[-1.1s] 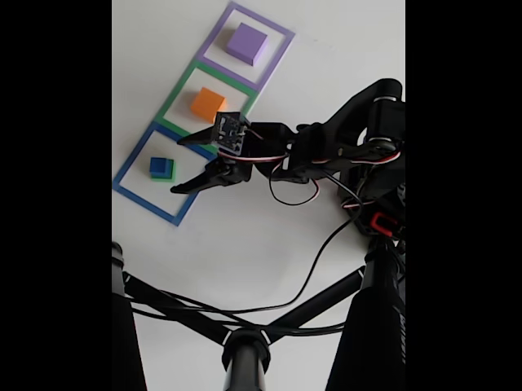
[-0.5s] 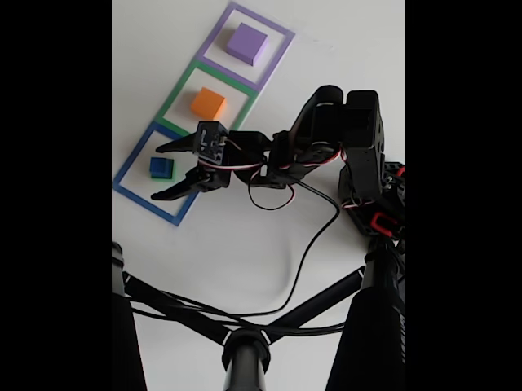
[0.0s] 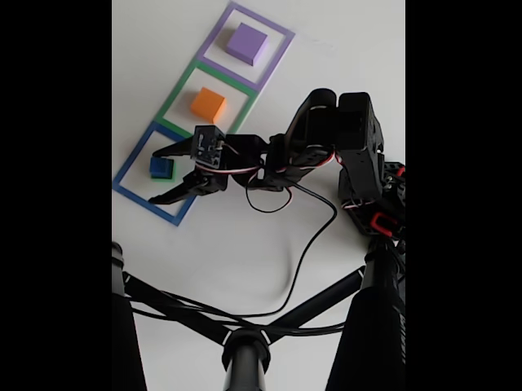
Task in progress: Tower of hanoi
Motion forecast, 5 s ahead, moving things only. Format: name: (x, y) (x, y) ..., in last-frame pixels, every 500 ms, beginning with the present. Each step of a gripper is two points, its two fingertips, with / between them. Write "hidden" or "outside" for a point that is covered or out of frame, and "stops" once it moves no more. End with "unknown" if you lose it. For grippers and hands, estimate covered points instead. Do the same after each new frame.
small blue cube: (161, 167) (161, 167) (160, 165) (161, 154) (172, 105) (179, 75) hidden hidden hidden hidden (263, 27)
black robot gripper: (153, 155)/(148, 200) (153, 155)/(148, 186) (152, 154)/(150, 173) (152, 144)/(150, 163) (164, 99)/(161, 116) (192, 54)/(188, 68) (245, 9)/(239, 16) outside outside outside (261, 20)/(252, 31)

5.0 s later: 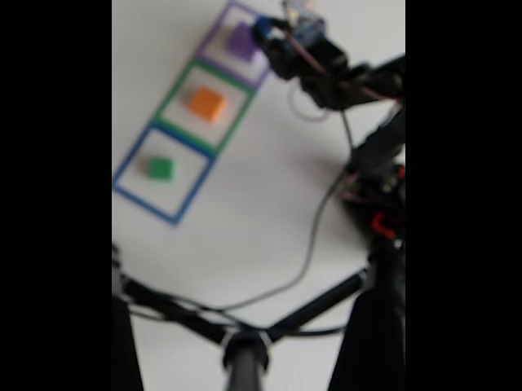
small blue cube: (263, 27) (256, 30) (249, 33) (249, 35) (250, 37) (250, 37) (250, 37) (250, 37) hidden (250, 37) (250, 37)
black robot gripper: (261, 20)/(252, 31) (255, 21)/(245, 33) (250, 22)/(237, 34) (250, 25)/(234, 39) (251, 27)/(231, 44) (257, 30)/(237, 47) (267, 32)/(250, 50) (265, 48)/(253, 65) (246, 84)/(239, 98) (226, 115)/(223, 133) (204, 129)/(196, 171)

